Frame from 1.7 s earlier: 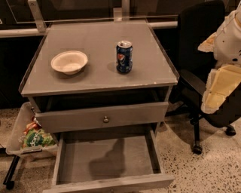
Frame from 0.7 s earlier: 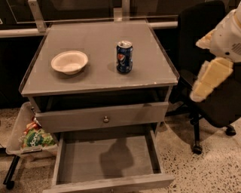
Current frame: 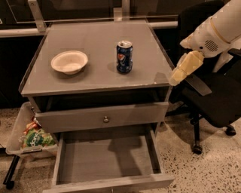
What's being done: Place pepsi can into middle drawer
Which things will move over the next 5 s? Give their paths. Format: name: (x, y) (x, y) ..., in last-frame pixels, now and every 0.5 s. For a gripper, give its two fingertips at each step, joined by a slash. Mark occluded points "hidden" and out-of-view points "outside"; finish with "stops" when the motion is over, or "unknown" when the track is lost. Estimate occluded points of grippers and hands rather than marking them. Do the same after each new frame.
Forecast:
blue pepsi can: (124, 57) (124, 57) (124, 57) (124, 57) (124, 57) (124, 57) (124, 57) (124, 57) (124, 53) (124, 52) (129, 52)
robot gripper: (172, 83)/(181, 44) (164, 79)/(173, 43) (156, 76)/(166, 43) (145, 71)/(156, 43) (140, 70)/(151, 43) (137, 69)/(148, 43) (128, 66)/(138, 41) (121, 64)/(129, 42) (120, 60)/(122, 48) (120, 59)/(122, 49) (125, 59)/(127, 49)

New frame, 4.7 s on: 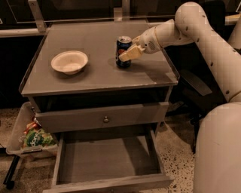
blue pepsi can: (124, 52) (131, 53) (138, 53) (143, 57) (141, 64) (144, 68) (148, 84) (148, 101) (147, 111) (143, 118) (138, 126)
robot gripper: (120, 58)/(122, 49) (127, 60)/(129, 49) (133, 61)/(135, 49) (136, 64)/(139, 52) (136, 72)/(138, 60) (138, 76)/(141, 63) (140, 93)/(144, 79) (142, 109)/(145, 95) (140, 117)/(144, 104) (136, 124)/(139, 112) (131, 131)/(135, 120)

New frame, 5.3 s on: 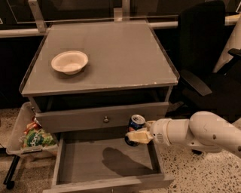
blue pepsi can: (135, 130) (132, 135) (129, 139) (125, 146) (122, 152) (120, 155) (121, 153) (122, 150) (123, 148) (124, 146) (124, 145)
robot gripper: (128, 136)/(132, 126) (125, 140)/(129, 130) (122, 144)/(126, 135) (119, 151)/(122, 142) (116, 157)/(120, 148) (114, 159)/(118, 151) (114, 157)/(121, 148) (114, 154)/(125, 145) (115, 152)/(127, 144) (116, 149)/(129, 142) (116, 149)/(130, 142)

